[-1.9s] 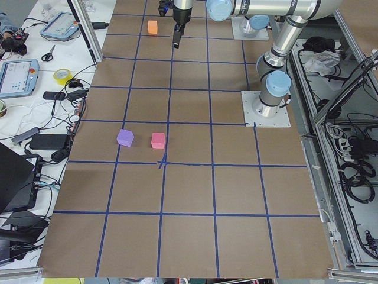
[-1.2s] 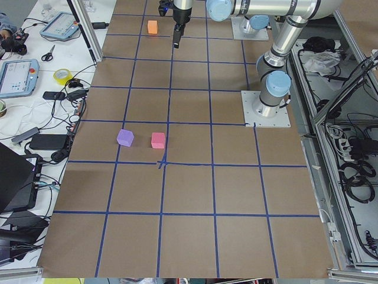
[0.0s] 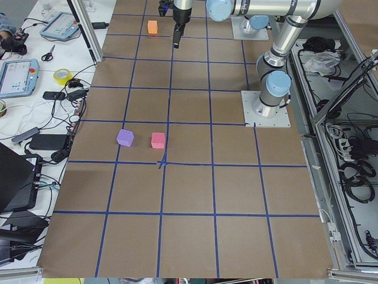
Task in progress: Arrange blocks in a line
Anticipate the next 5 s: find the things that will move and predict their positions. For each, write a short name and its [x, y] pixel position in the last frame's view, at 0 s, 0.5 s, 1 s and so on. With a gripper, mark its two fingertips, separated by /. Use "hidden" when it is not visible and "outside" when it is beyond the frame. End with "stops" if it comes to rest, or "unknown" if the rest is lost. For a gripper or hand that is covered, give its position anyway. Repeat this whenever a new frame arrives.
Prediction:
orange block: [152, 27] [152, 27] [152, 27] [152, 27] [152, 27] [152, 27] [152, 27] [150, 29] [149, 34] [152, 48] [154, 56]
robot's right gripper: outside outside [168, 6]/outside [156, 17]/[158, 9] [153, 24]/[154, 17] [153, 30]/[154, 23] [152, 32]/[153, 26] [149, 30]/[150, 26] [147, 39]/[149, 34] [150, 52]/[152, 47] [154, 60]/[156, 55]

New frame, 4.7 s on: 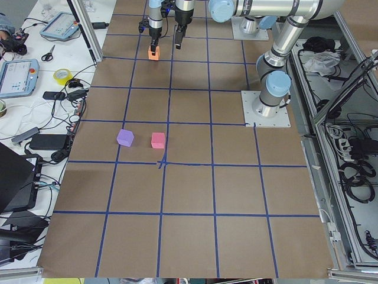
orange block: [154, 53] [155, 57] [157, 61] stops
robot's left gripper: [178, 49]/[182, 38] [178, 49]/[182, 38] [178, 49]/[182, 37] [178, 49]/[182, 38] [178, 49]/[182, 38] [178, 49]/[182, 38] [178, 49]/[182, 38] [178, 49]/[182, 38] [172, 48]/[176, 36] [159, 46]/[161, 33] [151, 48]/[153, 36]
robot's right gripper: [153, 56]/[154, 52] [154, 63]/[156, 58] [156, 65]/[157, 59] [155, 61]/[158, 53] [156, 34]/[158, 25] [162, 6]/outside [163, 2]/outside [163, 0]/outside outside outside outside

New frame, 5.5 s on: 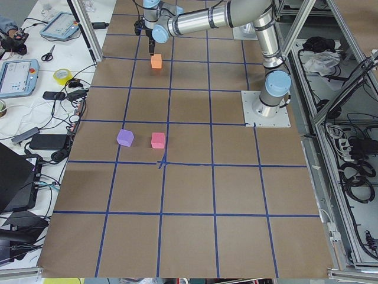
orange block: [157, 61] [157, 61] [157, 61] [155, 65] [149, 81] [143, 97] [140, 114] [137, 132] [139, 136] [142, 137] [144, 138]
robot's left gripper: [153, 57]/[154, 47] [154, 62]/[155, 52] [156, 65]/[156, 56] [155, 65]/[155, 59] [145, 70]/[146, 64] [141, 92]/[142, 86] [144, 124]/[145, 116] [137, 138]/[140, 130] [136, 140]/[138, 132] [140, 141]/[143, 132] [144, 142]/[146, 134]

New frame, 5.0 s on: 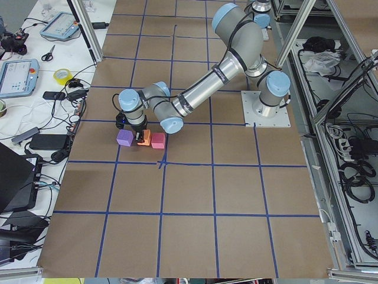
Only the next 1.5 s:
robot's left gripper: [144, 142]/[146, 134] [144, 146]/[146, 136] [145, 145]/[148, 130] [146, 113]/[151, 100]

